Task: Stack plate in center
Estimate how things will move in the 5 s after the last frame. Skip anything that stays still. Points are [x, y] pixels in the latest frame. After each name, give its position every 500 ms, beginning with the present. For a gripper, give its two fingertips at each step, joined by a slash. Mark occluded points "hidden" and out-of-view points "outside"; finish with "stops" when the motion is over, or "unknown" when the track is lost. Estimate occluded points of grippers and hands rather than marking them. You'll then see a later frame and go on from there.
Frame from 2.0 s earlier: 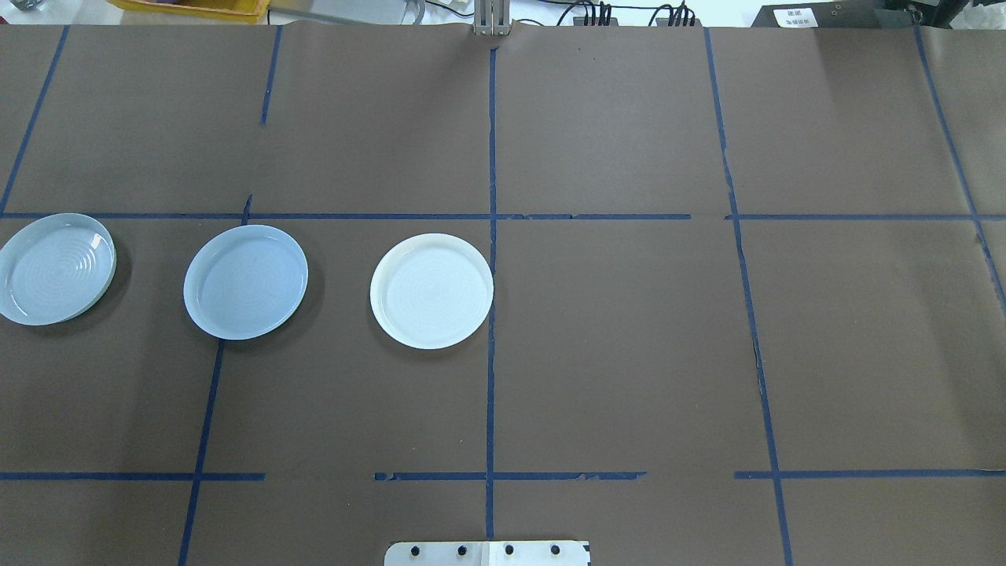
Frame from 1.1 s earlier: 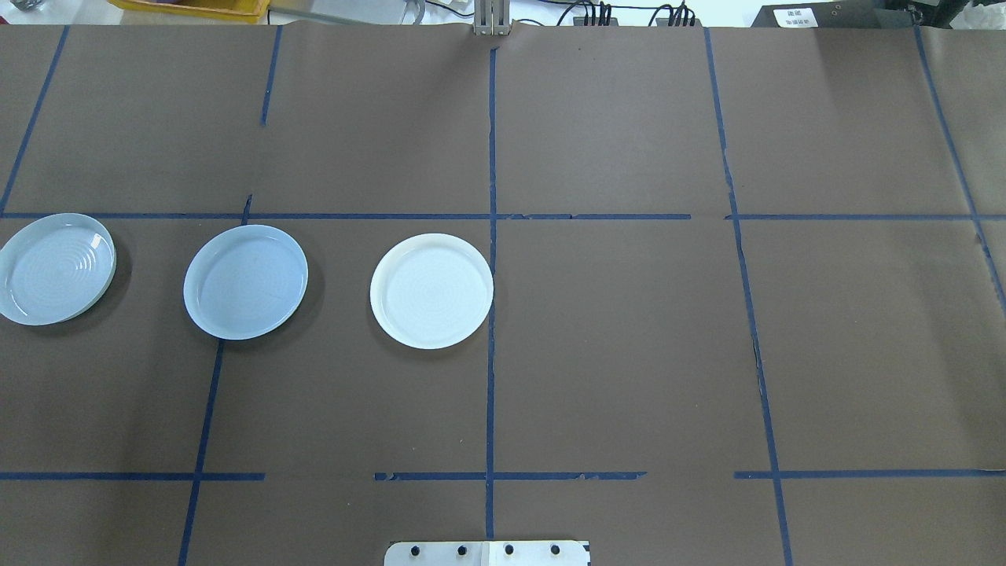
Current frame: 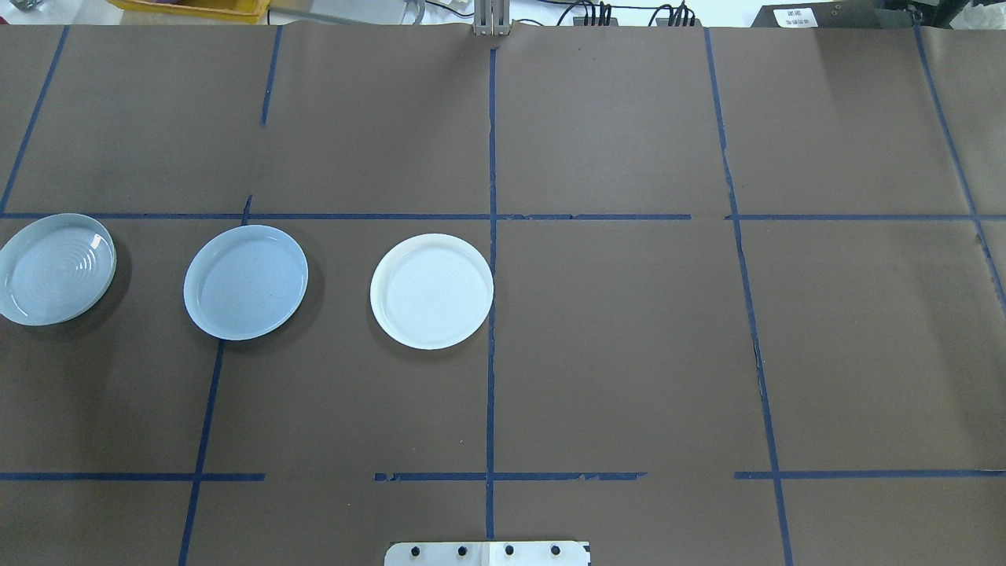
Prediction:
glossy light blue plate: [55, 269] [55, 269] [59, 270] [78, 274] [126, 258] [193, 245] [238, 266] [247, 280] stops
black robot gripper: outside [32, 261]/[0, 281] [28, 270]/[2, 286] [31, 274]/[22, 280] [76, 261]/[68, 266] [141, 254]/[132, 258] [196, 261]/[176, 270] [235, 244]/[186, 266] [336, 266]/[283, 293] [386, 290]/[339, 316] [395, 302]/[369, 315]

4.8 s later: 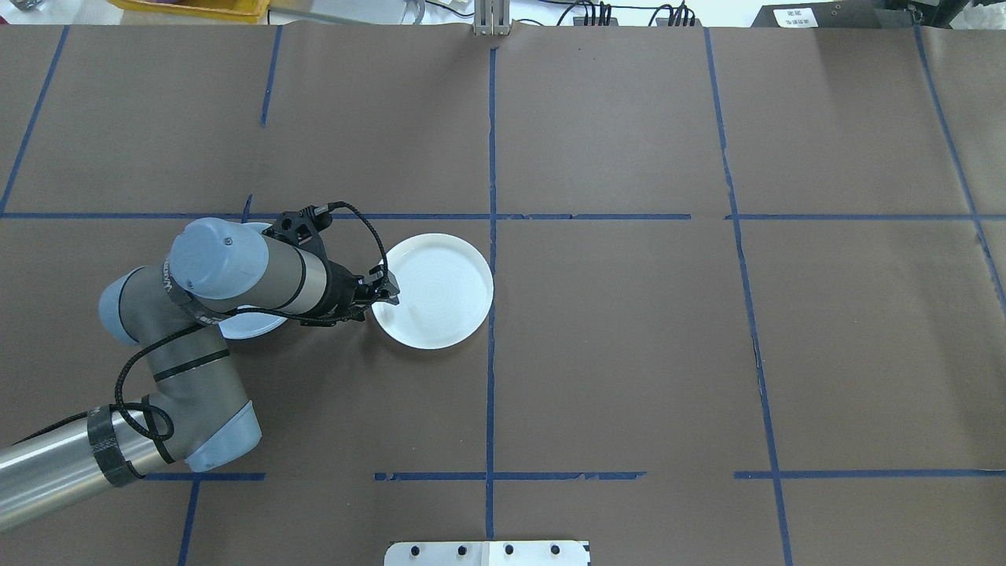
white plate: [432, 291] [432, 291] [392, 275] [328, 263] [244, 263] [245, 273] stops
black robot gripper: [398, 299]/[365, 316] [389, 307]/[378, 313] [340, 286]/[332, 291] [270, 268]/[262, 272] [187, 261]/[178, 266] [166, 252]/[135, 259] [108, 231]/[62, 238] outside outside outside outside

